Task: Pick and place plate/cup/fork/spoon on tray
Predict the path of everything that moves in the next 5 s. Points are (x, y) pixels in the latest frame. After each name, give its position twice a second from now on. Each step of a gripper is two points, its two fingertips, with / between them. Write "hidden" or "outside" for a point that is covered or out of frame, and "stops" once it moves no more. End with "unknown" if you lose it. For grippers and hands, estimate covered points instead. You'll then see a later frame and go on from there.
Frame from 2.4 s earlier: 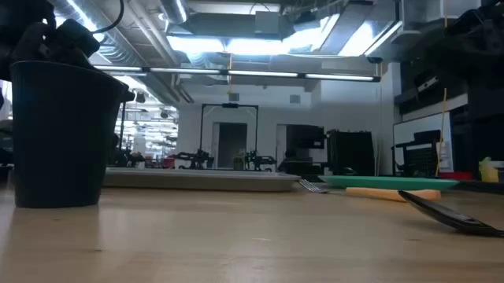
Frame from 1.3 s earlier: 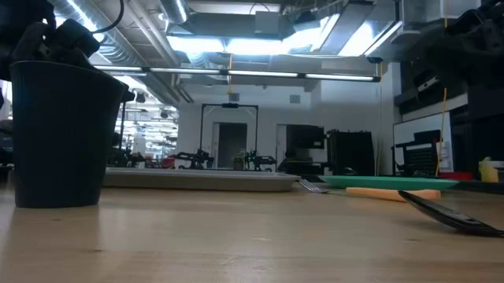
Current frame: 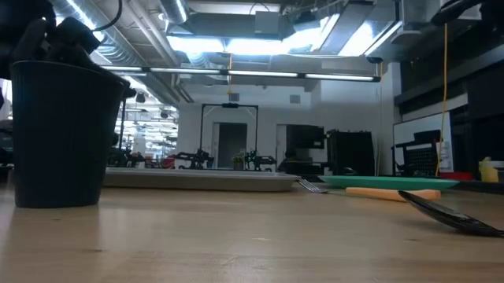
robot's left gripper: (135, 91)/(130, 85) (142, 62)/(139, 54) (141, 65)/(136, 58) (141, 66)/(136, 58) (141, 66)/(136, 58) (141, 66)/(136, 58) (140, 71)/(136, 63) stops
robot's right gripper: outside outside (367, 130)/(366, 130) (383, 165)/(382, 164) (382, 164)/(381, 163) (377, 157)/(377, 155) (382, 160)/(379, 155) (385, 162)/(383, 162) (382, 164)/(378, 159) (403, 186)/(398, 179) (406, 194)/(402, 186)

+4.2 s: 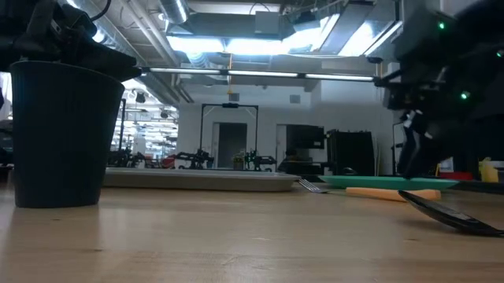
green plate: (388, 182) (386, 182) (384, 181) (369, 165) (305, 92) (222, 112) (198, 133) (173, 153) (166, 169) stops
robot's right gripper: (398, 181)/(393, 175) (405, 187)/(401, 179) (403, 194)/(401, 186) (380, 175)/(380, 174) (312, 72)/(312, 72) (228, 100)/(228, 100) (183, 149)/(183, 149) (175, 148)/(176, 145) (163, 144)/(164, 141) (172, 143)/(173, 140) (275, 126)/(275, 123)

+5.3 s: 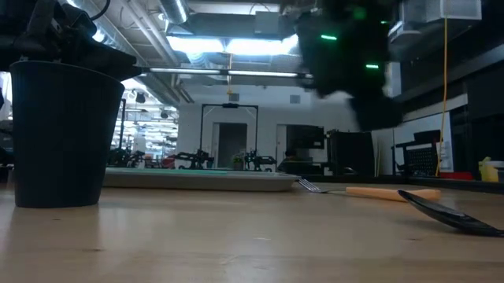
dark plastic cup: (65, 134) (65, 134) (65, 134) (65, 134) (65, 134) (65, 134) (120, 106) (174, 79) (171, 103) (165, 99) (230, 105)
robot's left gripper: (141, 71)/(136, 63) (142, 41)/(137, 31) (134, 15)/(125, 1) (145, 47)/(137, 36) (121, 79)/(107, 68) (118, 121)/(105, 114) (124, 145)/(121, 143) (208, 77)/(208, 77) (160, 107)/(160, 107) (145, 106)/(145, 106) (234, 93)/(234, 93)
robot's right gripper: (360, 124)/(359, 120) (433, 108)/(433, 106) (403, 82)/(402, 82) (405, 81)/(404, 80) (409, 84)/(407, 84) (409, 84)/(407, 84) (409, 84)/(407, 84) (408, 84)/(407, 84) stops

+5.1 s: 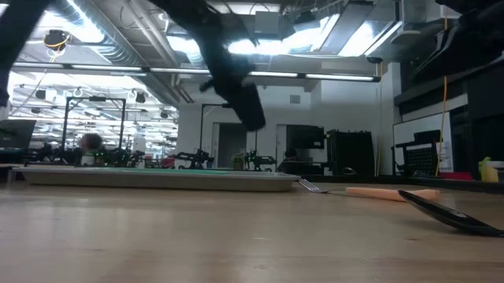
dark plastic cup: (247, 107) (247, 136) (247, 146) (247, 150) (247, 154) stops
robot's left gripper: (239, 109)/(239, 109) (240, 141)/(240, 141) (236, 144)/(236, 144) (237, 150)/(238, 150) (237, 150)/(239, 150) (245, 134)/(246, 134) (246, 114)/(248, 114) (236, 105)/(236, 104) (242, 105)/(242, 104) (239, 107)/(239, 107) (223, 115)/(223, 115)
robot's right gripper: (408, 84)/(407, 83) (413, 88)/(412, 89) (415, 89)/(413, 90) (414, 89)/(413, 89) (415, 90)/(413, 90) (415, 90)/(414, 90) (415, 90)/(414, 90) (422, 94)/(421, 95) (427, 110)/(426, 111) (422, 119)/(422, 120) (413, 109)/(412, 110)

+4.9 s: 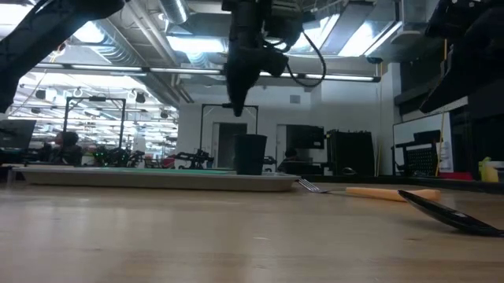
robot's left gripper: (235, 116)/(235, 116) (222, 71)/(221, 70) (193, 16)/(192, 14) (177, 36)/(175, 34) (153, 67)/(152, 66) (140, 72)/(138, 70) (137, 81)/(136, 80) (135, 88)/(134, 87) (135, 81)/(133, 80) (134, 76)/(132, 74) (134, 76)/(132, 75)

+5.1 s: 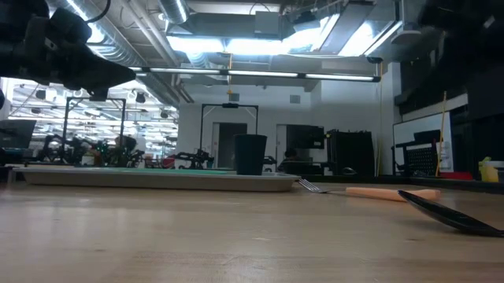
fork with orange handle: (370, 191) (370, 191) (370, 191) (370, 191) (371, 191) (372, 191) (374, 191) (378, 181) (340, 139) (306, 139) (282, 147)
robot's right gripper: (402, 102)/(401, 103) (377, 117)/(377, 119) (365, 162)/(366, 164) (332, 161)/(335, 162) (355, 183)/(359, 183) (355, 193)/(361, 192) (361, 202)/(365, 201) (379, 195)/(383, 194) (325, 135)/(330, 137) (293, 140)/(297, 143) (266, 142)/(270, 146)

